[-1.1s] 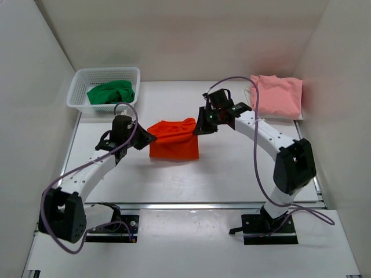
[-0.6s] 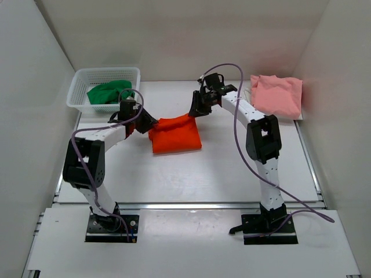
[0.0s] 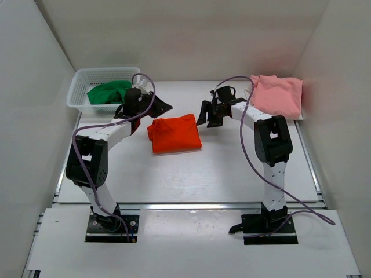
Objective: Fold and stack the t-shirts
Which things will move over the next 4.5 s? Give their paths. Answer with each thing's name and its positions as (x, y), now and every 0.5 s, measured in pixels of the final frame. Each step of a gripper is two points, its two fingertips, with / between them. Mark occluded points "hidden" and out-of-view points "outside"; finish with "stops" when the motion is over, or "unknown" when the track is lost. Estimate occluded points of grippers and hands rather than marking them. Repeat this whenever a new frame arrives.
orange t-shirt: (175, 134) (175, 135) (173, 136) (185, 128) (219, 114) (253, 91) (272, 85) (273, 89) (274, 88) (278, 88)
robot's left gripper: (170, 107)/(171, 107) (168, 135)/(171, 134) (167, 135)/(170, 134) (160, 135)/(165, 134) (153, 141)/(159, 139) (154, 142)/(159, 140) (156, 143)/(160, 141) (157, 145)/(162, 144) (162, 146)/(164, 146) (155, 137)/(164, 136)
robot's right gripper: (197, 124)/(206, 126) (190, 131)/(206, 134) (175, 132)/(183, 136) (188, 124)/(190, 124) (228, 109)/(231, 107) (261, 88)/(264, 87) (287, 83)/(290, 82) (283, 90)/(293, 88) (297, 70)/(309, 69) (244, 114)/(258, 113)

